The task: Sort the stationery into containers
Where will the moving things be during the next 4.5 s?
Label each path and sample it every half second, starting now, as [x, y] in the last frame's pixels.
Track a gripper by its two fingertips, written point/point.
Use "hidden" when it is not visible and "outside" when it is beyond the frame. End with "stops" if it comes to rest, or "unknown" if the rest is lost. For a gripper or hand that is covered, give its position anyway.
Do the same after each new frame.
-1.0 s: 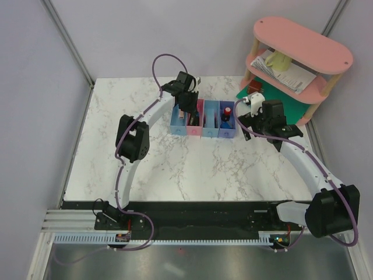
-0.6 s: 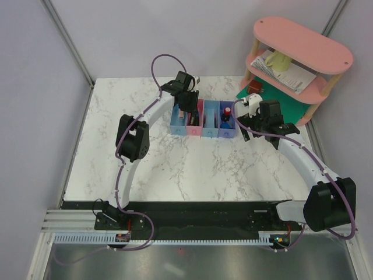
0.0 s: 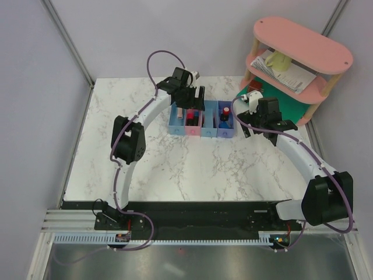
robot's left gripper: [189, 107]/[203, 109] [158, 75]/[176, 77] [152, 102]/[167, 105] [152, 114]/[166, 119] [155, 118]/[169, 124] [152, 123]/[166, 128] [150, 124]/[165, 130] [149, 113]/[166, 120] [141, 116]/[159, 124] [137, 124]/[155, 134]
robot's right gripper: [246, 129]/[264, 120] [244, 120]/[262, 113] [241, 114]/[258, 108] [238, 114]/[255, 108] [236, 115]/[252, 109] [234, 121]/[250, 114] [233, 124]/[249, 116] [230, 126]/[246, 115] [239, 122]/[256, 110] [237, 126]/[254, 114]

